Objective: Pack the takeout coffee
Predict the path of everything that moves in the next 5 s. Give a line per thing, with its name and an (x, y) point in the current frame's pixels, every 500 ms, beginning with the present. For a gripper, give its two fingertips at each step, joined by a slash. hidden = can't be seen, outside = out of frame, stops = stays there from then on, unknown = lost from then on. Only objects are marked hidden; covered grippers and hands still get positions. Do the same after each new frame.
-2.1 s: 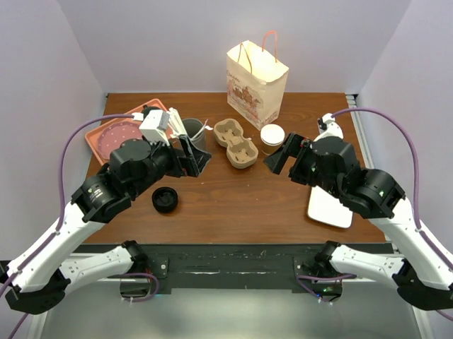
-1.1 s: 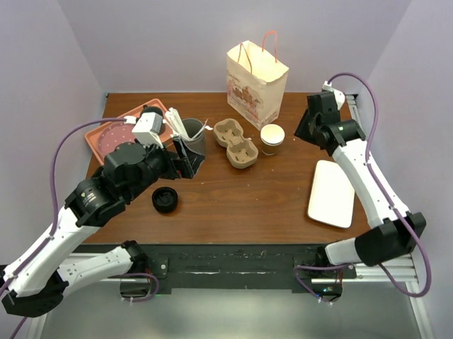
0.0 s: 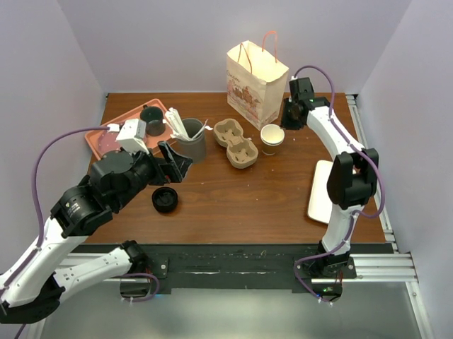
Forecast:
brown paper cup: (272, 138) (272, 138) (272, 137) (273, 146) (277, 150) (278, 148) (275, 147) (275, 148) (276, 151) (276, 154) (277, 157)
brown paper cup: (272, 141) (272, 140) (272, 140) (272, 149) (276, 153) (278, 151) (275, 150) (275, 151) (275, 154) (276, 157) (277, 160)
robot's left gripper: (167, 160)/(192, 159) (167, 159)/(192, 159) (167, 159)/(192, 159) (184, 160)/(208, 162) (229, 157)/(235, 158) (256, 150)/(256, 150) (264, 150)/(264, 149) (263, 152)/(265, 152) (261, 155)/(264, 154) stops
robot's right gripper: (282, 127)/(286, 128) (282, 131)/(285, 132) (285, 132)/(285, 132) (286, 141)/(286, 141) (293, 148)/(293, 148) (291, 145)/(291, 145) (288, 145)/(288, 145) (288, 145)/(288, 145) (286, 153)/(286, 153) (286, 151)/(286, 151) (286, 156)/(286, 156)

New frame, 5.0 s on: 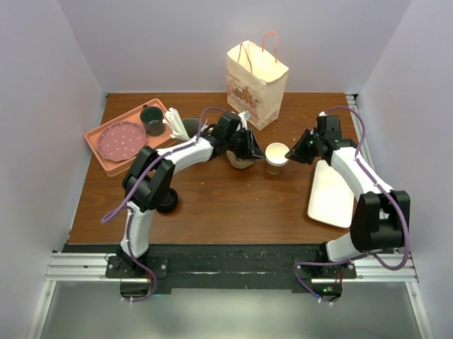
brown paper cup: (277, 157) (277, 156) (278, 157) (279, 156) (282, 158) (282, 160) stops
robot's right gripper: (286, 156)/(286, 156) (288, 140)/(291, 141) (268, 150)/(272, 150) (267, 156)/(271, 155) (271, 155)/(271, 155) (273, 156)/(273, 156) (272, 156)/(275, 156) (274, 157)/(277, 156) (272, 159)/(275, 159) stops

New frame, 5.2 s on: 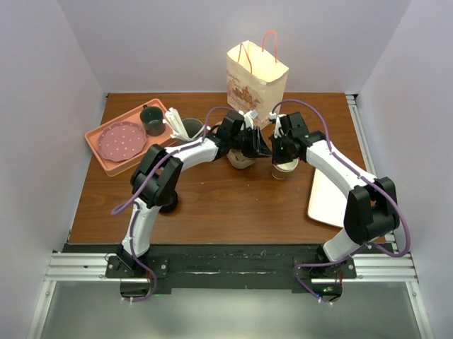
brown paper cup: (285, 163) (285, 164) (286, 167) (286, 173) (285, 171) (283, 166) (289, 162) (295, 161) (297, 164) (293, 169) (292, 170)
brown paper cup: (284, 165) (284, 166) (285, 169) (285, 176) (284, 173) (281, 168) (286, 164) (293, 162) (294, 166) (290, 170) (290, 171)
robot's left gripper: (269, 156)/(272, 155) (270, 159)/(273, 158) (271, 159)/(274, 158) (272, 160)/(275, 160) (270, 163)/(273, 162) (269, 159)/(274, 158) (269, 160)/(274, 159) (267, 164)/(273, 163) (268, 166)/(274, 165) stops
robot's right gripper: (273, 162)/(273, 162) (274, 162)/(274, 162) (275, 162)/(275, 162) (276, 161)/(276, 161) (277, 156)/(277, 156) (279, 153)/(279, 153) (280, 152)/(280, 152) (306, 137)/(316, 140) (304, 150)/(307, 153) (300, 156)/(304, 159) (298, 154)/(303, 157)

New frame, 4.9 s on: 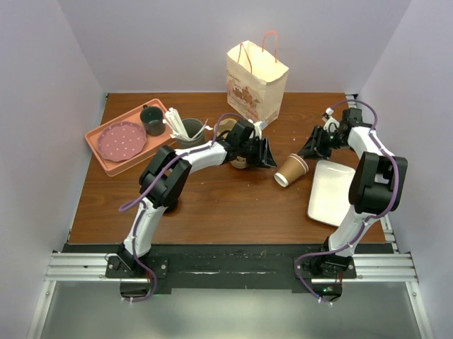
brown paper cup: (292, 169) (293, 170) (293, 170) (287, 165) (282, 160) (285, 160) (285, 161) (282, 158) (277, 146) (248, 177) (236, 207)
brown paper cup: (290, 171) (290, 171) (290, 172) (284, 167) (278, 162) (280, 162) (274, 168) stops
robot's left gripper: (270, 167)/(276, 166) (270, 168)/(276, 168) (270, 170)/(277, 169) (268, 151)/(276, 150) (270, 151)/(277, 149) (274, 154)/(281, 152) (269, 158)/(276, 156) (263, 159)/(271, 157) (247, 157)/(258, 156) (178, 160)/(201, 161) (148, 160)/(174, 157)
robot's right gripper: (298, 154)/(303, 157) (298, 154)/(302, 157) (299, 158)/(299, 158) (285, 143)/(285, 143) (281, 146)/(281, 146) (283, 145)/(283, 145) (284, 147)/(284, 147) (284, 143)/(284, 143) (281, 132)/(281, 132) (230, 160)/(230, 160) (225, 203)/(225, 203)

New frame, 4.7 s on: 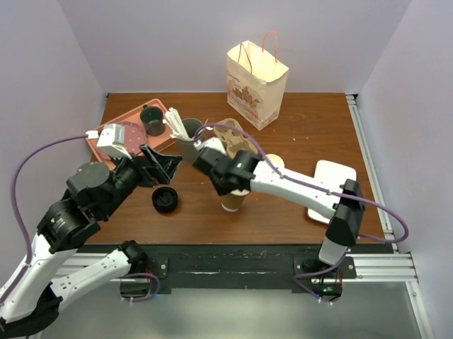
brown paper cup: (234, 197) (236, 212) stops
brown paper cup: (271, 169) (271, 169) (271, 169) (271, 169) (274, 167) (282, 160) (290, 152) (294, 147) stops
black plastic lid: (165, 199) (165, 199) (165, 199) (165, 199) (165, 199) (165, 199) (165, 199) (165, 199) (164, 199) (165, 197) (170, 189)
robot's left gripper: (158, 157)/(182, 156) (147, 160)/(172, 157) (151, 167)/(177, 164) (163, 180)/(188, 179) (164, 185)/(187, 184) (162, 203)/(183, 201) (160, 205)/(178, 203) (166, 196)/(180, 197) (170, 196)/(176, 197) (175, 195)/(175, 195) (181, 185)/(181, 185)
robot's right gripper: (225, 185)/(225, 185) (225, 207)/(225, 207) (214, 204)/(223, 199) (263, 167)/(273, 164) (260, 170)/(268, 166) (276, 157)/(278, 156) (282, 145)/(286, 144) (285, 129)/(294, 128) (287, 127)/(296, 126) (286, 129)/(294, 127) (280, 131)/(289, 130)

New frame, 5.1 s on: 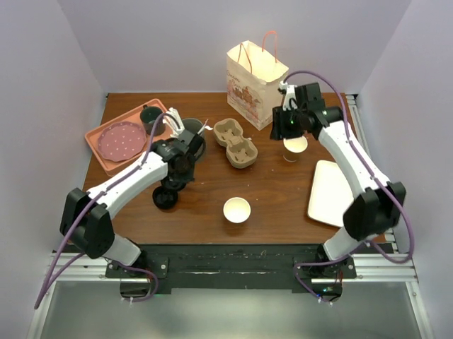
black plastic lid: (173, 181) (209, 197) (218, 204) (216, 204) (216, 205) (217, 205) (217, 205) (216, 204) (217, 202) (233, 196) (246, 204)
robot's left gripper: (185, 181)/(185, 181) (217, 180)/(217, 180) (208, 186)/(214, 187) (195, 191)/(214, 194) (206, 194)/(226, 204) (208, 194)/(217, 199) (207, 192)/(211, 195) (208, 197)/(210, 198) (211, 189)/(211, 189) (225, 184)/(225, 184) (236, 199)/(236, 199)
robot's right gripper: (271, 137)/(280, 136) (233, 184)/(236, 161) (241, 188)/(247, 165) (245, 173)/(257, 155) (250, 168)/(263, 150) (252, 170)/(265, 152) (252, 170)/(266, 153) (252, 169)/(266, 152) (257, 162)/(274, 151) (273, 170)/(291, 170) (279, 173)/(297, 174)

